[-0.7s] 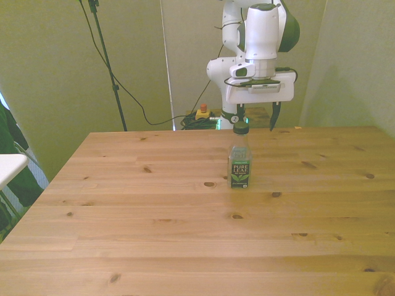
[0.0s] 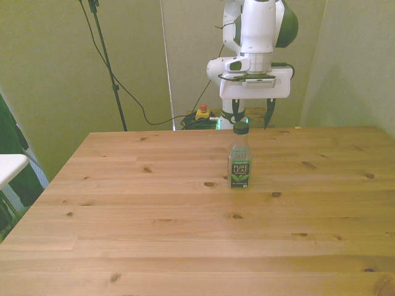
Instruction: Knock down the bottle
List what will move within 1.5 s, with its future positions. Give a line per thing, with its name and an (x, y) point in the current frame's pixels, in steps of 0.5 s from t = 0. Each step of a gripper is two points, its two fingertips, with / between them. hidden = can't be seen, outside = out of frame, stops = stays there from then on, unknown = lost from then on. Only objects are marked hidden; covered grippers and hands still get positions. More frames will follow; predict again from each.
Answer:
robot gripper: (236, 128)/(265, 129) (230, 124)/(243, 125) (234, 129)/(243, 129) (239, 133)/(243, 134)

